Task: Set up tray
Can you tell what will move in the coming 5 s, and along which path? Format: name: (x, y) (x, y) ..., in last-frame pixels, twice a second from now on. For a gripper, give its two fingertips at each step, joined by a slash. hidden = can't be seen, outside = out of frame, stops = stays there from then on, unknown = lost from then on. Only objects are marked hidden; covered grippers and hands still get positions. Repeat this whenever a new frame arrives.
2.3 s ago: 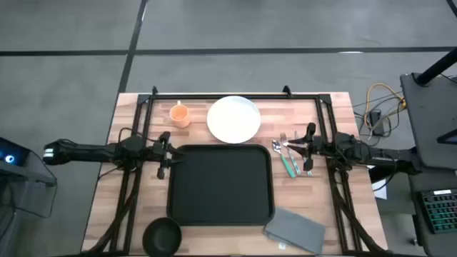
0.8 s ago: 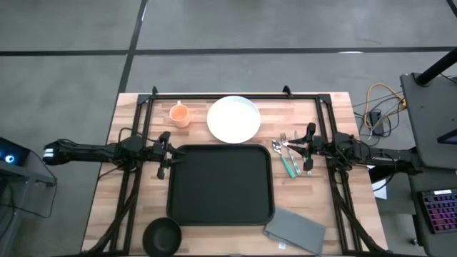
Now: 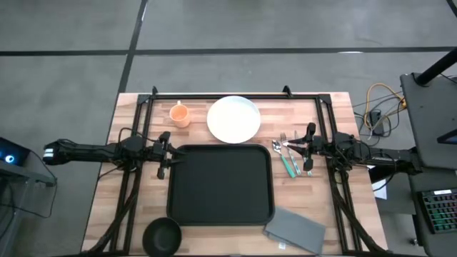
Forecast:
robot's left gripper: (186, 155)/(185, 160) (186, 155)/(185, 160) (186, 155)/(185, 160) (186, 155)/(185, 160) (186, 155)/(185, 160) (186, 155)/(185, 160) (186, 155)/(185, 160) (186, 155)/(185, 160) (186, 155)/(185, 159) (186, 151)/(185, 156) (180, 130)/(182, 134)

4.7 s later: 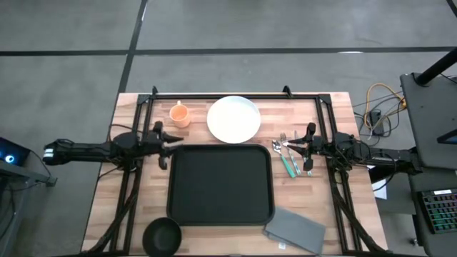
robot's left gripper: (184, 139)/(184, 144) (177, 124)/(179, 128) (170, 118)/(173, 122) (172, 115)/(176, 118) (170, 106)/(179, 113) (177, 108)/(185, 116) (185, 109)/(192, 117) (181, 113)/(188, 120) (182, 118)/(186, 122) (184, 120)/(184, 120) (185, 123)/(185, 123)

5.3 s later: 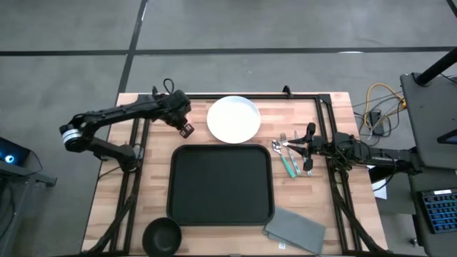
orange mug: hidden (183, 130) (186, 148) (185, 151) (184, 154) stops
robot's left gripper: (185, 122)/(185, 122) (187, 136)/(187, 136) (189, 153)/(189, 153) (186, 159)/(186, 159) (189, 160)/(189, 160) (186, 160)/(186, 160) (186, 160)/(186, 160) (185, 159)/(186, 161) (185, 157)/(187, 164) (191, 153)/(192, 160) (210, 149)/(208, 157)

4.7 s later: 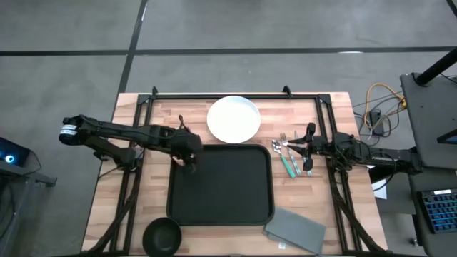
robot's left gripper: (198, 151)/(199, 159) (210, 143)/(209, 151) (213, 132)/(212, 140) (217, 132)/(216, 139) (218, 128)/(217, 134) (218, 128)/(218, 135) (217, 130)/(216, 137) (218, 130)/(217, 136) (225, 130)/(224, 136) (226, 132)/(226, 132) (225, 132)/(225, 132)

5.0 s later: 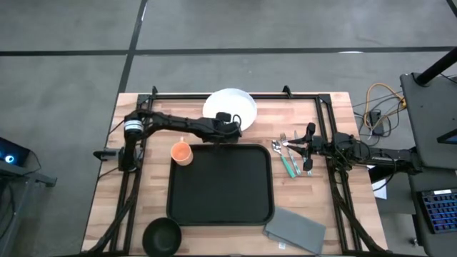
white plate: (230, 111) (238, 118) (232, 135) (229, 151) (225, 166) (218, 175) (209, 181) (199, 185) (199, 189) stops
robot's left gripper: (225, 132)/(225, 132) (233, 141)/(233, 141) (228, 158)/(228, 158) (223, 177)/(223, 177) (219, 192)/(219, 192) (216, 203)/(216, 203) (212, 211)/(212, 211) (205, 214)/(205, 214) (208, 217)/(208, 217) (210, 218)/(210, 218) (210, 218)/(210, 221)

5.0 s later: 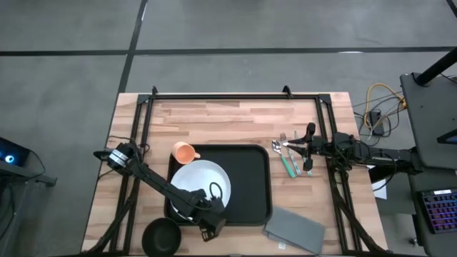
robot's left gripper: (210, 218)/(210, 221) (212, 219)/(214, 224) (196, 198)/(197, 203) (196, 180)/(195, 185) (186, 162)/(186, 167) (183, 161)/(183, 166) (184, 160)/(183, 162) (184, 161)/(184, 161) (190, 159)/(190, 159) stops

